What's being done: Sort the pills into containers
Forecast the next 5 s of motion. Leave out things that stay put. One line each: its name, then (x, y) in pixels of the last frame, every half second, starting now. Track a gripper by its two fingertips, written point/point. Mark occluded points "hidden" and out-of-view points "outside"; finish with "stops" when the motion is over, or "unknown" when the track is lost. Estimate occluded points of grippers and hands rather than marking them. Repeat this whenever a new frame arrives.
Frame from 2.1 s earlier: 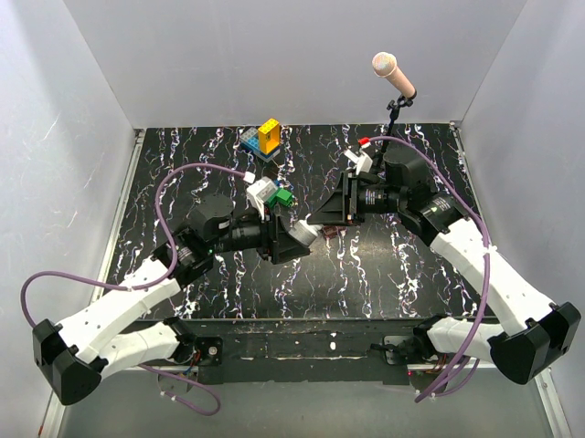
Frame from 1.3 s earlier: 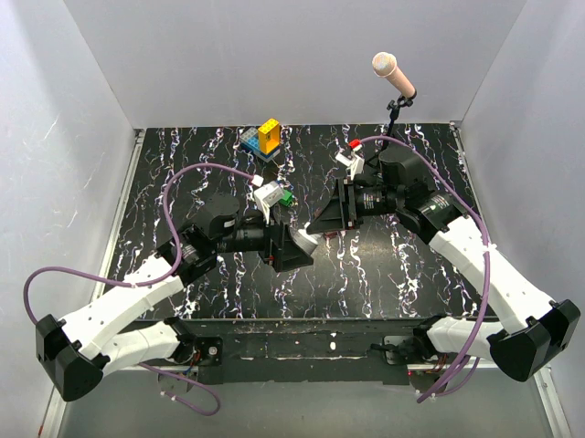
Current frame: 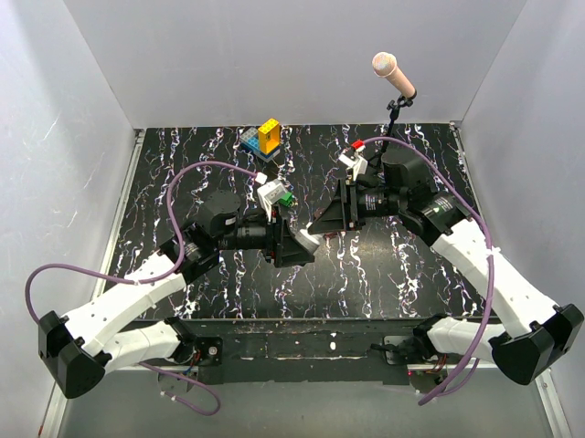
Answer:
white pill bottle: (303, 241) (302, 237) (297, 233) (293, 233) (292, 234) (293, 234) (294, 238) (300, 247) (307, 251) (306, 246) (300, 237)
white bottle cap: (314, 234) (311, 229) (304, 225) (300, 225) (299, 225) (299, 226) (302, 229) (310, 236) (318, 240) (317, 234) (309, 226)
robot's left gripper: (308, 249)/(315, 257) (304, 247)/(312, 254) (296, 243)/(307, 250) (288, 240)/(302, 247) (288, 241)/(302, 248) (288, 241)/(302, 247) (294, 240)/(305, 247) (307, 250)/(311, 261) (319, 256)/(318, 268) (317, 254)/(319, 264) (306, 244)/(314, 254)
robot's right gripper: (309, 229)/(314, 229) (318, 227)/(331, 224) (315, 217)/(330, 220) (299, 218)/(316, 223) (289, 218)/(301, 223) (290, 219)/(297, 222) (295, 218)/(301, 219) (307, 232)/(309, 227) (315, 240)/(315, 230) (318, 233)/(322, 211) (312, 209)/(330, 206)

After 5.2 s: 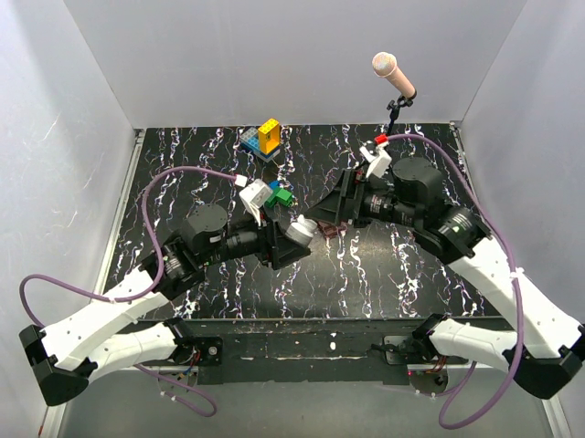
white pill bottle: (298, 234) (295, 235) (295, 235) (300, 241) (306, 247) (312, 254) (312, 252) (313, 254) (310, 246) (307, 247) (304, 247)
white bottle cap: (307, 223) (304, 226) (303, 226) (310, 231) (317, 237) (325, 242) (325, 240) (326, 244) (321, 237) (318, 238) (315, 239)
robot's left gripper: (300, 240)/(310, 249) (294, 240)/(306, 248) (295, 241)/(307, 250) (296, 240)/(307, 250) (309, 248)/(315, 260) (322, 257)/(321, 271) (322, 256)/(321, 270) (320, 258)/(322, 271) (312, 252)/(319, 264) (304, 251)/(313, 262) (304, 251)/(313, 262)
robot's right gripper: (306, 212)/(325, 213) (295, 218)/(310, 224) (295, 220)/(303, 224) (297, 221)/(303, 223) (310, 232)/(312, 225) (323, 244)/(321, 232) (325, 251)/(321, 225) (324, 221)/(333, 204) (309, 215)/(328, 214) (304, 237)/(320, 241) (301, 235)/(314, 241)

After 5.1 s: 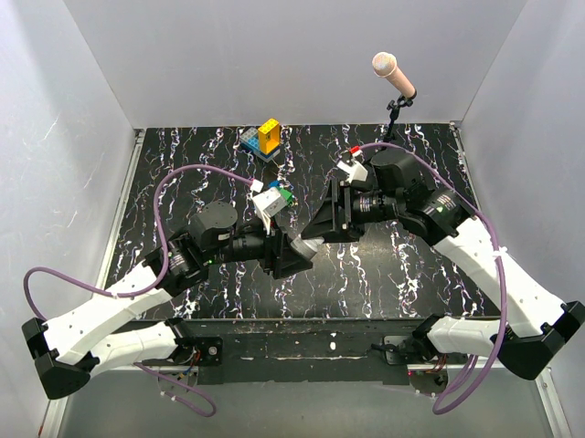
white pill bottle: (303, 247) (303, 246) (305, 248) (311, 254) (314, 255) (315, 256) (314, 255) (307, 249) stops
white bottle cap: (314, 239) (314, 237) (316, 237) (324, 242) (332, 244) (331, 246) (329, 246) (321, 240) (315, 237) stops
robot's left gripper: (304, 251)/(313, 262) (304, 251)/(312, 262) (310, 250)/(316, 262) (320, 257)/(320, 271) (325, 259)/(323, 273) (326, 259)/(324, 273) (324, 263)/(323, 276) (309, 248)/(316, 260) stops
robot's right gripper: (302, 234)/(314, 239) (307, 234)/(314, 237) (313, 236)/(317, 234) (324, 244)/(323, 234) (331, 248)/(330, 235) (332, 248)/(331, 234) (328, 238)/(333, 213) (315, 221)/(333, 219) (308, 233)/(318, 237) (309, 231)/(314, 234) (313, 231)/(317, 230)

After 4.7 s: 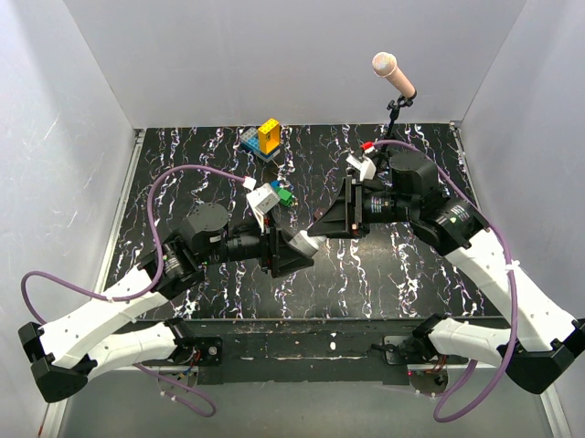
white pill bottle: (303, 245) (306, 246) (310, 251) (314, 256) (317, 260) (315, 259) stops
white bottle cap: (315, 236) (320, 235) (330, 236) (339, 237) (347, 238) hidden hidden hidden hidden hidden hidden
robot's left gripper: (306, 248)/(314, 260) (313, 249)/(317, 263) (323, 260)/(321, 274) (324, 264)/(320, 278) (324, 265)/(320, 279) (321, 263)/(318, 277) stops
robot's right gripper: (309, 231)/(314, 234) (317, 234)/(319, 229) (328, 247)/(325, 235) (338, 255)/(335, 238) (339, 236)/(340, 220) (338, 215)/(346, 209) (355, 234)/(366, 234) (376, 244)/(387, 249) (376, 255)/(387, 260) (374, 258)/(385, 263) (366, 254)/(388, 263)

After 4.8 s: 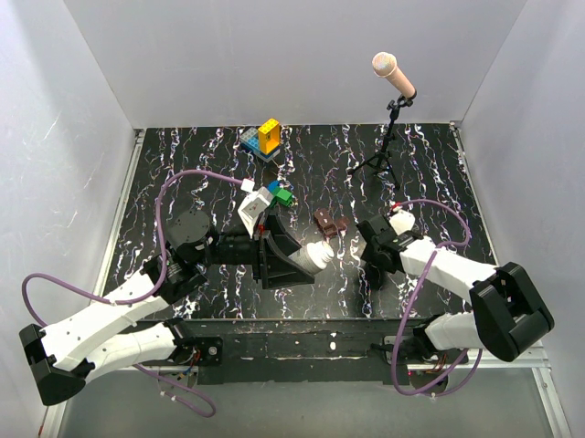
white pill bottle: (311, 258) (312, 258) (312, 257) (305, 256) (301, 254) (301, 250) (302, 247) (305, 246) (308, 246) stops
robot's left gripper: (317, 262)/(316, 276) (317, 262)/(316, 276) (316, 261)/(319, 273) (307, 260)/(313, 273) (303, 258)/(309, 271) (303, 252)/(309, 266) (304, 248)/(310, 263) (306, 248)/(312, 262) (311, 247)/(317, 261) (313, 248)/(319, 262) (303, 245)/(312, 258)
robot's right gripper: (371, 257)/(386, 263) (363, 254)/(388, 264) (353, 245)/(381, 251) (342, 238)/(369, 238) (331, 236)/(349, 229) (330, 234)/(337, 232) (326, 236)/(326, 236) (319, 238)/(319, 238) (320, 237)/(320, 237) (322, 237)/(322, 237) (333, 235)/(333, 235)

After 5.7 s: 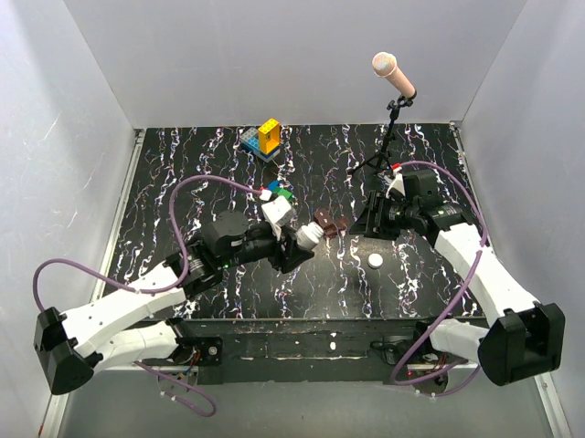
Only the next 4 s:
white pill bottle: (306, 237) (305, 224) (310, 226) (314, 224) (314, 224) (314, 224) (313, 225) stops
dark red pill organizer: (329, 224) (329, 224) (329, 224) (329, 224) (329, 224) (330, 227) (331, 238) (331, 246) (333, 247)
robot's left gripper: (303, 237)/(313, 251) (301, 225)/(311, 236) (305, 232)/(313, 242) (311, 226)/(317, 237) (312, 225)/(318, 236) (312, 225)/(318, 236) (309, 228)/(315, 239) (308, 228)/(314, 240) (308, 233)/(313, 245)
robot's right gripper: (350, 230)/(363, 234) (345, 230)/(365, 236) (344, 225)/(359, 230) (342, 218)/(350, 222) (340, 221)/(343, 223) (340, 225)/(340, 225) (343, 231)/(343, 231) (344, 251)/(346, 252) (342, 242)/(353, 245)

